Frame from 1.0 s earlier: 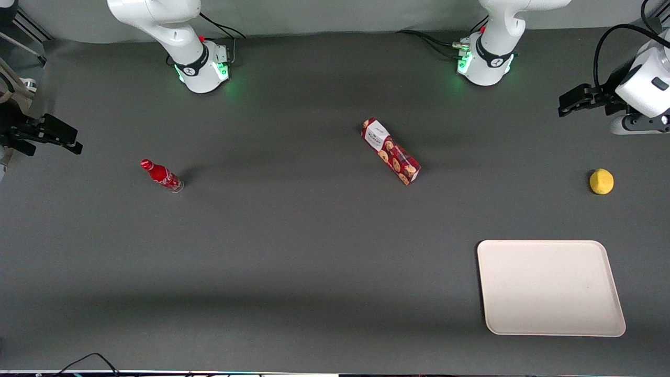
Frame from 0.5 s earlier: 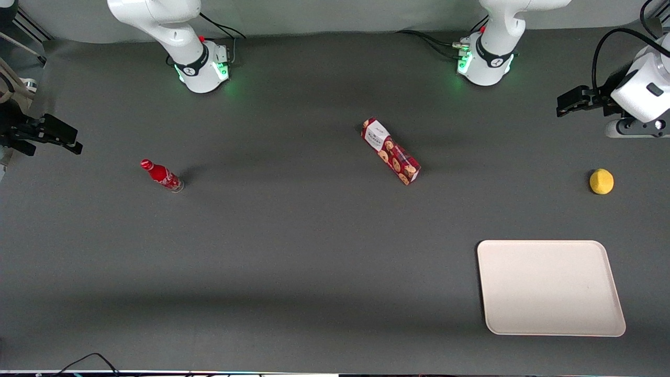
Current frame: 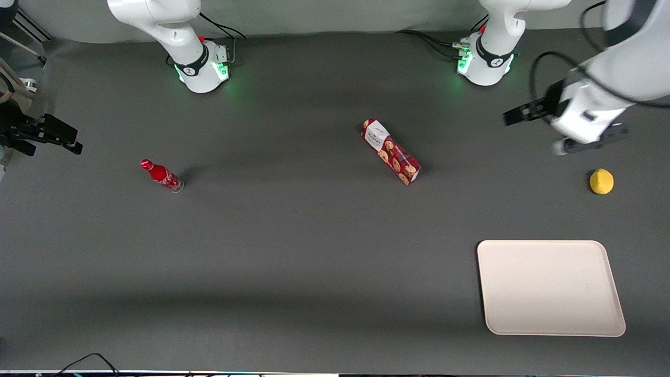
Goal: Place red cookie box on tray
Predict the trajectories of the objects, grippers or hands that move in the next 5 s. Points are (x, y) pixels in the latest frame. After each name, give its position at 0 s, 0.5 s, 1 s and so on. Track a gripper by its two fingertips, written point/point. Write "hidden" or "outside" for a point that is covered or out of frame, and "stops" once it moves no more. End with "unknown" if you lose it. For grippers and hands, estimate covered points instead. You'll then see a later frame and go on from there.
red cookie box: (390, 151) (390, 151) (390, 151) (402, 153) (417, 156) (433, 159) (520, 165) (624, 194) (638, 256) (628, 283) (611, 290)
gripper: (508, 121)/(545, 111) (418, 153)/(444, 133) (391, 169)/(412, 150) (390, 157)/(404, 146) (396, 155)/(398, 153) (438, 167)/(440, 165) (523, 170)/(527, 168) (629, 196)/(634, 195) (635, 267)/(640, 267) (627, 287)/(631, 287) (606, 295)/(620, 296)

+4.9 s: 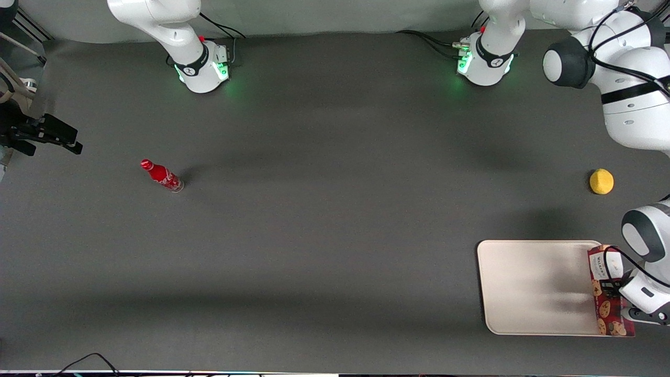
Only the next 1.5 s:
gripper: (608, 294)/(617, 295) (606, 283)/(642, 286) (649, 238)/outside (625, 160)/outside

